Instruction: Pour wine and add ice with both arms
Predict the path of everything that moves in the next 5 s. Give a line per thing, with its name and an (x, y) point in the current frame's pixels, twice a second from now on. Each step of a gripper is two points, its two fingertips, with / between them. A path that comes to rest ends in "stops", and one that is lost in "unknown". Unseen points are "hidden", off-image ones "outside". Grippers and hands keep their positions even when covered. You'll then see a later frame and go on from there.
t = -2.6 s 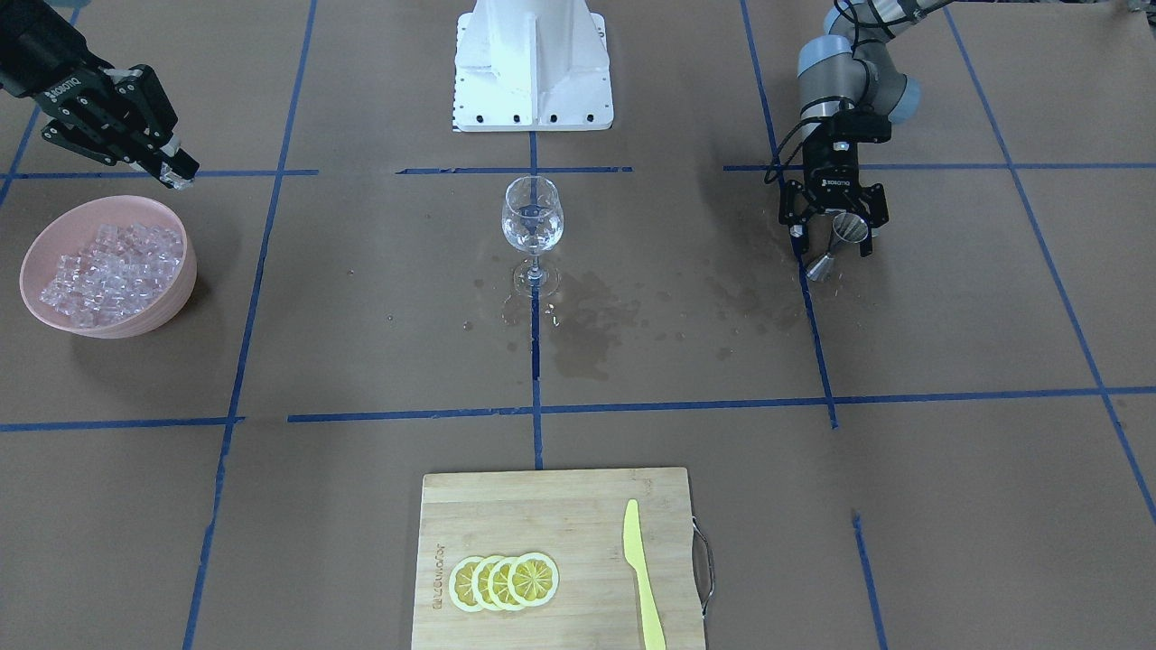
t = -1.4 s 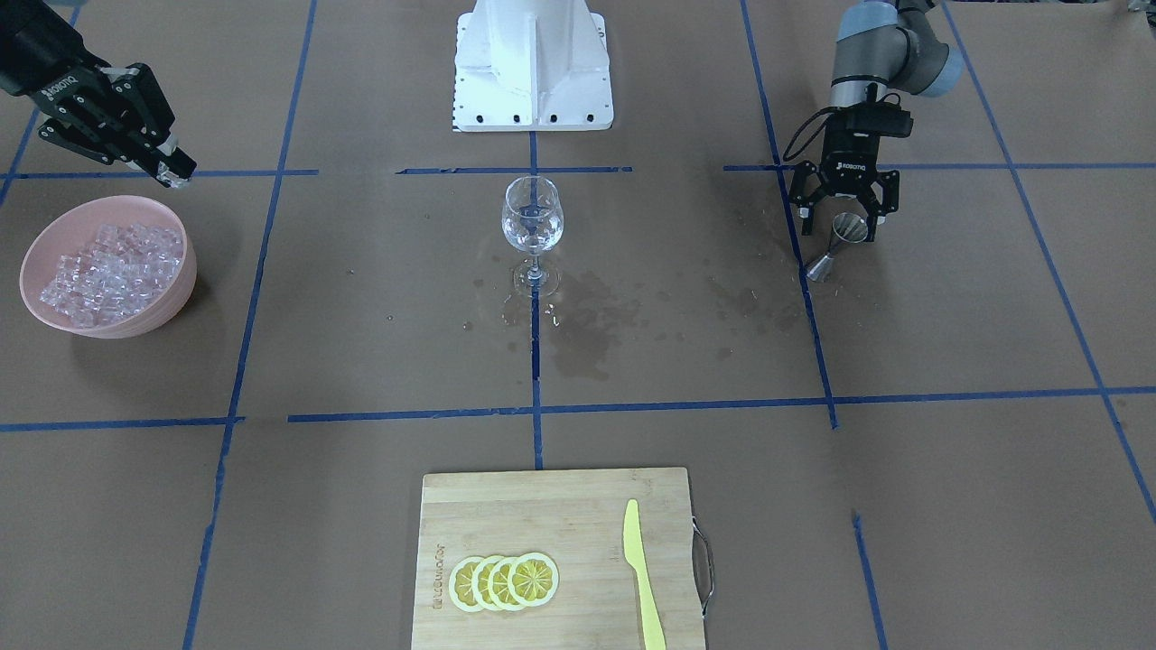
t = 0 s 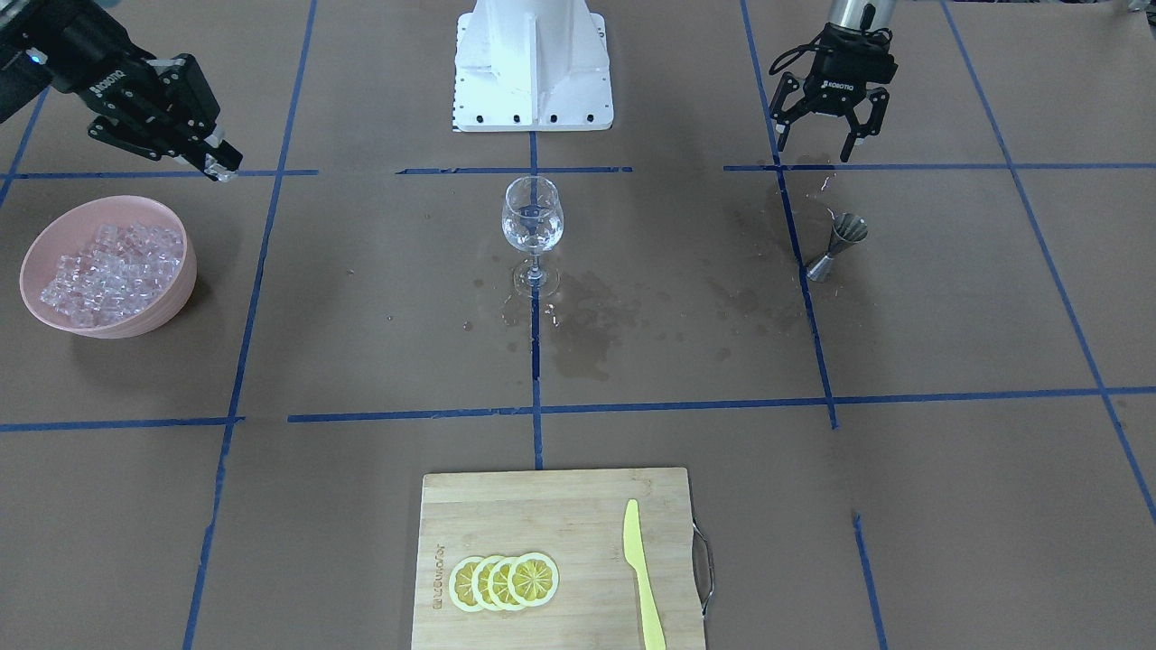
clear ice cube: (220, 170) (321, 167) (421, 165) (471, 169) (502, 175) (528, 183) (529, 198) (531, 213) (533, 227) stops
robot's left gripper: (840, 162)/(781, 151) (838, 147)/(780, 136) (858, 132)/(798, 120) (896, 121)/(831, 106) (934, 121)/(864, 105) (966, 117)/(892, 101) (985, 113)/(908, 98) (1008, 109)/(928, 95) (1049, 123)/(961, 109) (1103, 170)/(1011, 153) outside/(1094, 202)
robot's right gripper: (244, 168)/(230, 176) (355, 164)/(341, 172) (447, 162)/(432, 169) (500, 168)/(484, 175) (534, 179)/(518, 185) (543, 183)/(527, 189) (556, 178)/(519, 192) (569, 159)/(501, 185) (543, 151)/(471, 174) (463, 180)/(385, 196) (321, 221)/(233, 236)

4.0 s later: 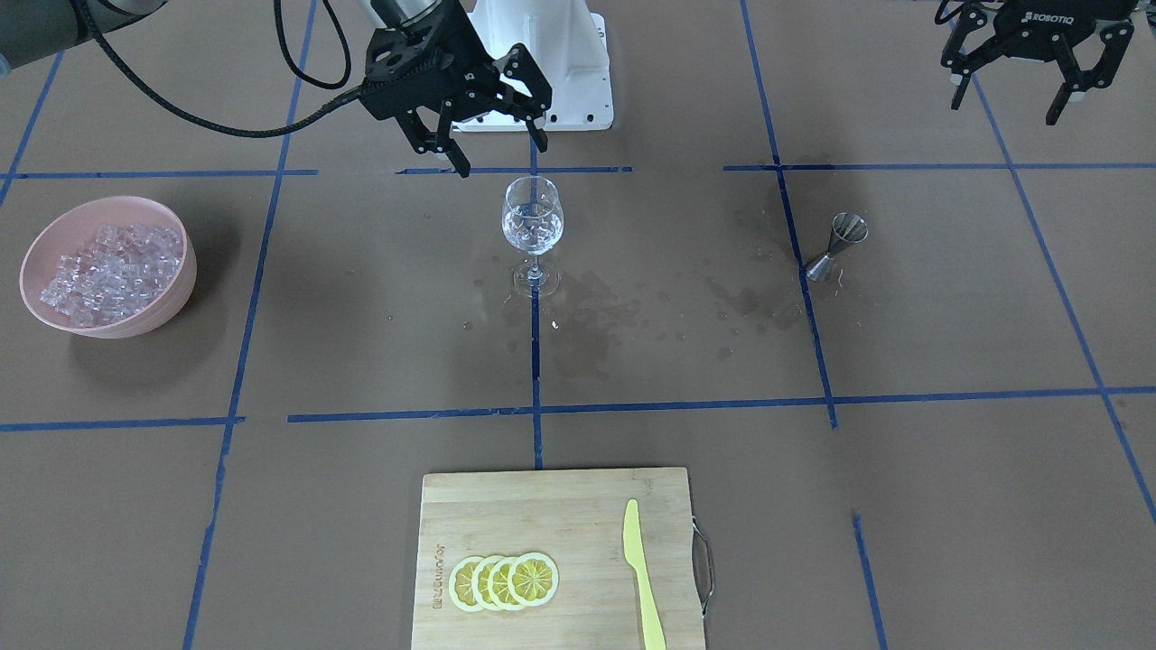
robot's left gripper: (1047, 122)/(959, 108) (1102, 168)/(1009, 150) outside/(1090, 202) outside outside outside stops
robot's right gripper: (545, 150)/(474, 174) (467, 178)/(390, 194) (328, 219)/(241, 233) (158, 264)/(62, 278) outside outside outside outside outside outside outside

